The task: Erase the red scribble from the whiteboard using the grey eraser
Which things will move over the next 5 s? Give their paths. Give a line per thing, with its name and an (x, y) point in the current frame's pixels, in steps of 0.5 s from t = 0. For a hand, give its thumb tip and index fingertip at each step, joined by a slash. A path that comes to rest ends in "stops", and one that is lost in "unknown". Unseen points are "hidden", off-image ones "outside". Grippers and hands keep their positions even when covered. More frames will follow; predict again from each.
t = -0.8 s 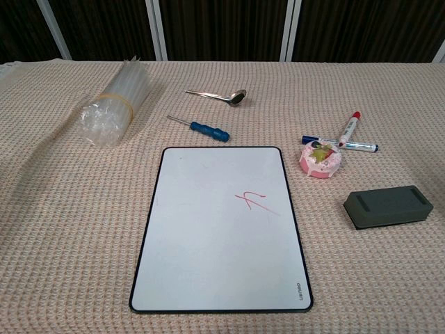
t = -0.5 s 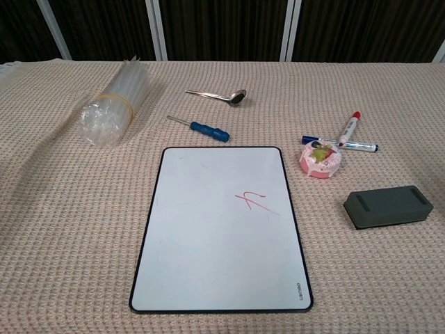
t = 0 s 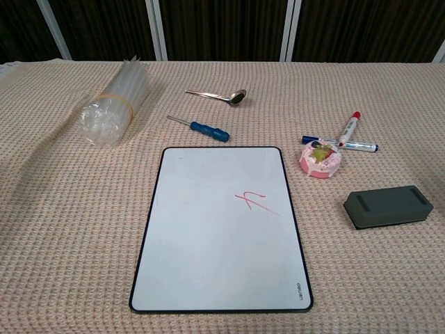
grey eraser: (388, 207) (388, 207) (388, 207) (388, 207) (388, 207) (388, 207) (388, 207) (384, 205) (354, 186) (291, 181) (247, 184)
five-fingered robot hand: outside outside (444, 198)/(434, 131) (440, 213)/(406, 153) (422, 220)/(381, 169) (403, 221)/(368, 179) (392, 220)/(361, 186) (385, 218)/(359, 188) (354, 198)/(330, 170) (289, 191)/(268, 164) (241, 193)/(226, 168)

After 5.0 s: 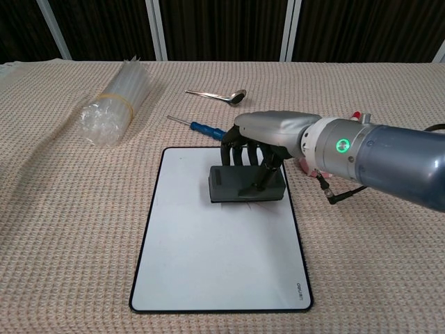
grey eraser: (247, 184) (248, 180) (254, 204) (258, 200) (266, 190) (303, 158) (380, 146) (408, 194) (405, 201) stops
five-fingered robot hand: (241, 193)/(226, 168) (240, 189)/(229, 165) (247, 217)/(232, 189) (251, 213)/(236, 184) (259, 202)/(245, 174) (295, 168)/(282, 141) (371, 156)/(353, 128) (402, 206)/(384, 176) (422, 195)/(386, 134) outside outside

